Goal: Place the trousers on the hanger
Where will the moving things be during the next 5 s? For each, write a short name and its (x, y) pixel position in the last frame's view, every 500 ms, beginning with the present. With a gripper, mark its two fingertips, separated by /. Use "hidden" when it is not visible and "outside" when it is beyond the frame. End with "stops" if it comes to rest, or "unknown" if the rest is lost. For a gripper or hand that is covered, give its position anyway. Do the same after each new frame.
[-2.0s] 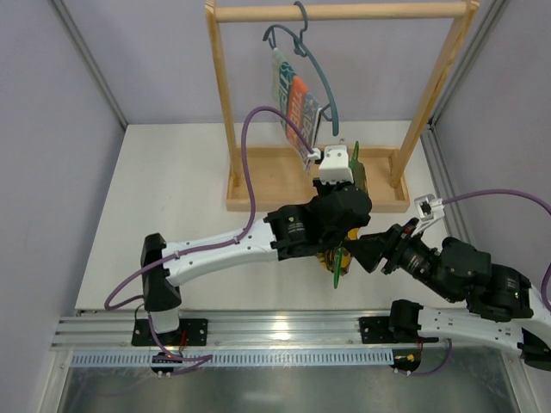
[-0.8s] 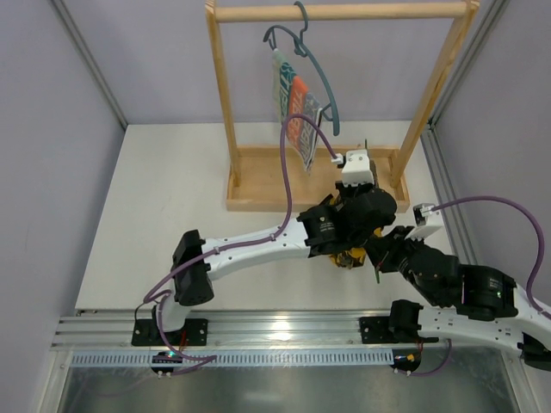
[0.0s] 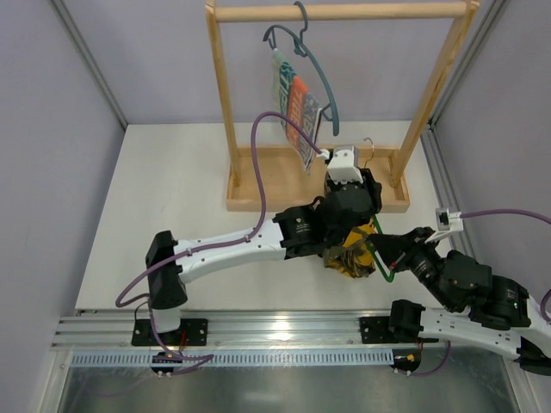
green hanger: (369, 211) (371, 209) (376, 198) (360, 216) (344, 243) (337, 256) (337, 256) (337, 256) (337, 254) (338, 247) (337, 246)
camouflage trousers with yellow patches: (350, 233) (349, 232) (352, 229) (346, 244) (340, 248) (337, 250) stops
robot's left gripper: (368, 186)/(381, 186) (366, 183)/(387, 182) (359, 183)/(383, 183) (324, 187)/(348, 187) (310, 211)/(332, 210) (293, 277)/(315, 279) (299, 288)/(324, 286) (305, 283)/(313, 280) (314, 269)/(314, 269) (315, 233)/(315, 233) (312, 222)/(312, 222)
robot's right gripper: (370, 234)/(371, 234) (373, 232)/(375, 232) (385, 221)/(386, 221) (403, 182)/(403, 182) (375, 217)/(376, 216) (358, 252)/(365, 250) (355, 260)/(362, 256) (351, 264)/(360, 259) (339, 271)/(353, 263) (330, 266)/(350, 254) (327, 253)/(347, 238)

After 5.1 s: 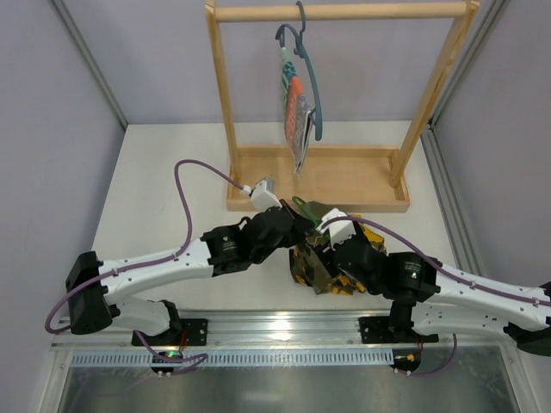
green hanger: (337, 246) (336, 246) (344, 252) (361, 252) (378, 243) (396, 232) (399, 214) (396, 195) (395, 175) (394, 145) (387, 114)
camouflage trousers with yellow patches: (334, 250) (333, 250) (328, 259) (337, 258) (352, 254) (368, 245) (372, 224) (368, 203) (368, 181) (375, 166) (351, 146)
robot's left gripper: (312, 222)/(312, 222) (313, 217)/(313, 217) (315, 208)/(323, 204) (295, 212)/(307, 206) (297, 228)/(313, 224) (344, 230)/(359, 229) (369, 226)/(382, 226) (364, 216)/(376, 215) (346, 220)/(358, 220) (301, 211)/(311, 213) (282, 225)/(294, 228)
robot's right gripper: (324, 252)/(344, 237) (326, 242)/(333, 237) (331, 239)/(333, 238) (347, 232)/(348, 231) (375, 218)/(376, 217) (395, 204)/(396, 203) (404, 186)/(405, 186) (397, 162)/(398, 162) (400, 139)/(401, 139) (393, 107)/(394, 106) (388, 77)/(389, 77)

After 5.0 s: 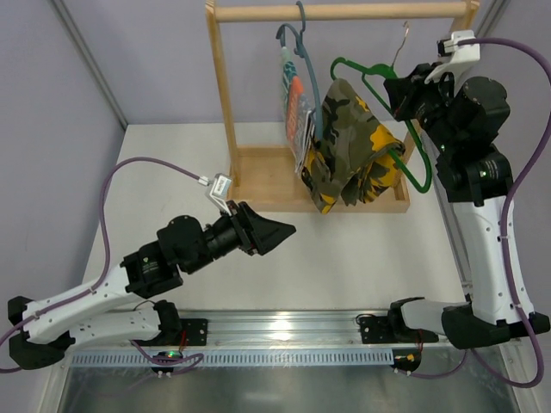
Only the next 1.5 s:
green hanger: (387, 116) (382, 78) (385, 85) (393, 91)
camouflage trousers with yellow patches: (350, 149) (354, 111) (358, 121) (372, 129)
robot's left gripper: (283, 224)/(294, 227) (273, 230)/(285, 233) (281, 232)/(296, 235) (258, 214)/(283, 218)
robot's right gripper: (388, 80)/(390, 79) (382, 40)/(383, 40) (381, 53)/(382, 53) (389, 58)/(424, 61)

